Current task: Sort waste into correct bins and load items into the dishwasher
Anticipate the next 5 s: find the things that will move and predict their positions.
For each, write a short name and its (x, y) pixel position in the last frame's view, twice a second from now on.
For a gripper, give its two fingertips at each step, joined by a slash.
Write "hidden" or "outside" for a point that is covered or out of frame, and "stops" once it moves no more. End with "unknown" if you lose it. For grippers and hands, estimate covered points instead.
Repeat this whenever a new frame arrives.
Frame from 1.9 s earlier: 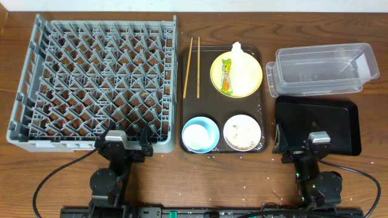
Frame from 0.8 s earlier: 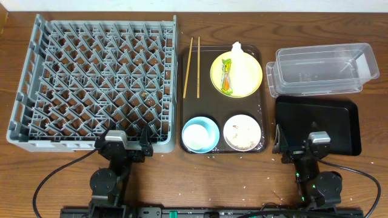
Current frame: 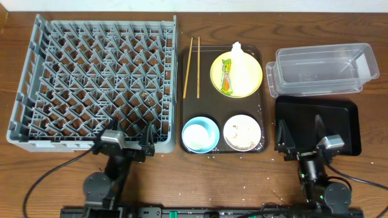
white paper napkin: (240, 68) (240, 68) (247, 56) (254, 44) (274, 41) (325, 70) (317, 82) stops
green and orange snack wrapper: (227, 77) (227, 77) (227, 77) (227, 77) (227, 77) (227, 77) (227, 77) (234, 76) (286, 73) (298, 73) (299, 70)
robot's left gripper: (119, 118)/(148, 122) (120, 100)/(151, 100) (129, 101)/(159, 102) stops
robot's right gripper: (283, 120)/(315, 116) (265, 86)/(295, 82) (241, 78)/(258, 78) (240, 80)/(244, 79) (283, 49)/(283, 49) (306, 58)/(319, 72) (218, 67)/(234, 65) (230, 83)/(230, 83) (307, 63)/(307, 63) (286, 66)/(298, 75) (216, 119)/(229, 113)

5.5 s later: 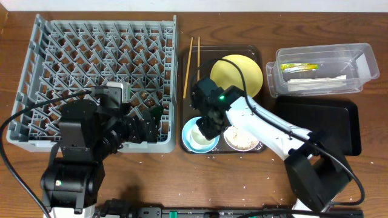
white cup: (201, 135) (224, 85) (212, 99) (172, 106) (132, 114) (106, 122) (101, 126) hidden hidden hidden hidden
robot's left gripper: (131, 106)/(161, 107) (149, 93)/(173, 97) (199, 101)/(207, 110) (207, 103)/(212, 111) (153, 112)/(167, 106) (84, 136)/(100, 121) (90, 135)/(111, 113) (114, 121)/(139, 110) (114, 123)/(140, 114) stops
robot's right gripper: (208, 131)/(210, 130) (233, 79)/(233, 79) (215, 89)/(215, 89) (210, 95)/(210, 92) (242, 76)/(251, 69) (238, 87)/(254, 84) (236, 95)/(253, 91) (226, 131)/(240, 129) (224, 133)/(237, 132) (254, 126)/(254, 126) (223, 122)/(239, 118)

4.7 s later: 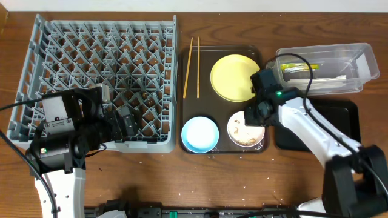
white bowl: (246, 128) (248, 127) (260, 121) (296, 110) (303, 111) (303, 111) (304, 112) (303, 114) (259, 131) (243, 127) (238, 119)
rice food scraps: (246, 131) (248, 130) (260, 126) (299, 123) (303, 132) stops
robot's left gripper: (114, 124)/(140, 114) (114, 125)/(140, 116) (114, 126)/(140, 116) (114, 126)/(140, 116) (114, 126)/(140, 116) (114, 126)/(140, 116) (114, 123)/(140, 114) (114, 124)/(140, 114) (129, 120)/(155, 116) (143, 122)/(170, 122) (172, 86)/(197, 87)
robot's right gripper: (251, 118)/(252, 118) (226, 129)/(232, 128) (239, 115)/(239, 115) (289, 105)/(289, 105) (302, 109)/(302, 109) (304, 106)/(304, 106) (304, 108)/(304, 108) (302, 110)/(302, 110) (249, 134)/(249, 134) (230, 134)/(247, 128) (271, 94)/(296, 101)

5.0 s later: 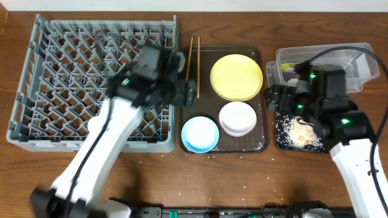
wooden chopstick: (198, 67) (198, 67) (202, 68) (198, 61) (166, 66) (164, 72) stops
wooden chopstick: (188, 68) (188, 68) (188, 68) (188, 68) (188, 68) (188, 68) (188, 68) (190, 69) (196, 70) (189, 70) (165, 75)
robot's left gripper: (170, 90)/(196, 90) (191, 76)/(204, 77) (198, 82)/(200, 82) (194, 80)/(195, 80) (162, 78)/(163, 78) (160, 65)/(176, 64) (189, 72)/(202, 75) (188, 77)/(198, 79) (196, 81)/(197, 81) (180, 66)/(181, 66) (160, 85)/(164, 84)
robot's right gripper: (268, 93)/(293, 99) (287, 96)/(313, 110) stops

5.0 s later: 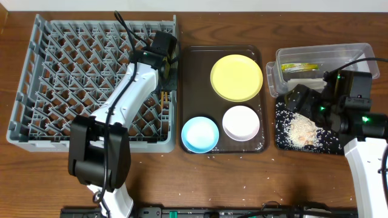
white bowl: (241, 123) (241, 123) (241, 123) hidden hidden hidden (118, 93) (121, 94) (118, 95) (116, 94) (122, 95)
robot's left gripper: (159, 85)/(165, 84) (177, 80)/(191, 80) (217, 108)/(232, 113) (226, 122)/(227, 123) (185, 86)/(186, 86) (110, 91)/(112, 91) (108, 92)/(109, 92) (110, 93)/(111, 93) (107, 93)/(108, 93) (106, 91)/(107, 91) (113, 94)/(114, 94)

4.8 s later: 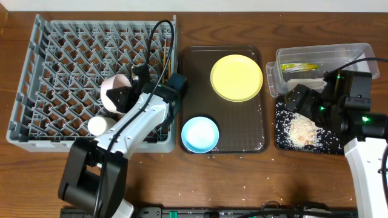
white bowl: (116, 93) (130, 97) (142, 104) (142, 104) (142, 104) (142, 104) (142, 104) hidden (142, 104) stops
light blue bowl: (200, 134) (200, 134) (200, 134) (200, 134) (226, 126) (232, 125) (231, 124) (167, 88) (94, 77) (83, 80) (84, 83)
robot's left gripper: (109, 93)/(110, 93) (130, 96)/(133, 97) (179, 98)/(186, 98) (209, 128)/(211, 128) (244, 137)/(246, 137) (209, 118)/(223, 121) (217, 124)/(218, 124) (143, 83)/(144, 83) (73, 70)/(74, 70) (73, 74)/(73, 74) (73, 77)/(74, 77)

